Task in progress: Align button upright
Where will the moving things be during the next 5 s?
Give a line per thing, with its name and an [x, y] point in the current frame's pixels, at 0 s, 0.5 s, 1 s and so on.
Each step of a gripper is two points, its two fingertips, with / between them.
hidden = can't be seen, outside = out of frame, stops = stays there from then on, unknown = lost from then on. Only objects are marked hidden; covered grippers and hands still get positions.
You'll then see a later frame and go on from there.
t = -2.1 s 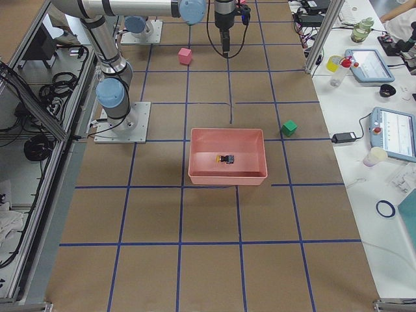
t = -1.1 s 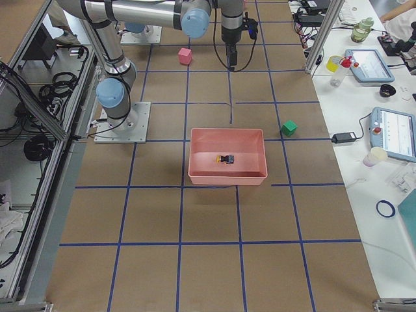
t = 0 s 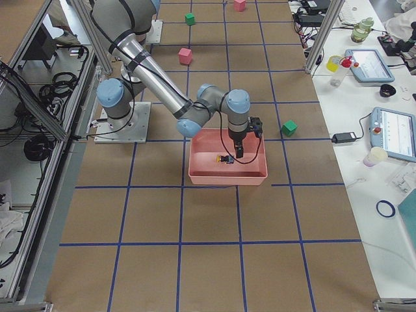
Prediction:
yellow-capped black push button: [226, 159] [226, 159] [226, 159] [226, 159] [226, 159] [226, 157] [227, 156] [235, 130] [242, 102] [238, 72] [234, 63]
robot's right gripper: [236, 142]/[238, 158] [235, 145]/[238, 161] [234, 146]/[237, 161] [232, 147]/[235, 162] [230, 149]/[233, 165] [229, 152]/[231, 165] [231, 154]/[232, 161] [241, 136]/[242, 144] [247, 101]/[249, 107] [243, 64]/[244, 69] [236, 57]/[238, 61]

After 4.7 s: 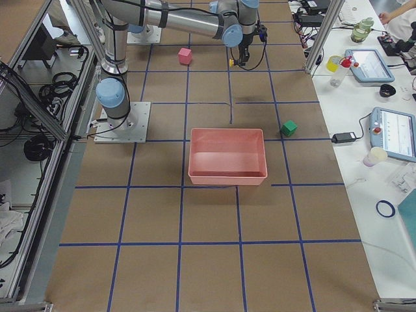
yellow-capped black push button: [237, 62] [233, 63] [230, 63] [228, 66] stops
robot's left gripper: outside outside outside outside outside outside outside [231, 12]/[232, 20] [229, 32]/[232, 40] [225, 46]/[227, 55] [225, 55]/[228, 64]
robot's right gripper: [240, 58]/[241, 64] [235, 57]/[236, 62] [233, 61]/[234, 65] [230, 64]/[232, 69] [229, 61]/[231, 69] [232, 51]/[236, 62] [229, 42]/[232, 54] [224, 37]/[228, 50] stops

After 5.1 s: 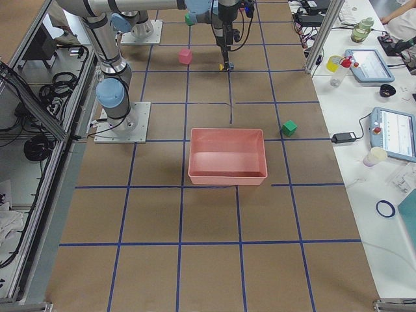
robot's left gripper: [225, 56]/[227, 65] [224, 62]/[227, 70] [224, 66]/[225, 71] [225, 64]/[227, 67] [225, 61]/[229, 63] [219, 63]/[224, 64] [219, 62]/[225, 62] [219, 65]/[224, 66] [218, 66]/[224, 67] [216, 63]/[231, 64] [225, 53]/[239, 55]

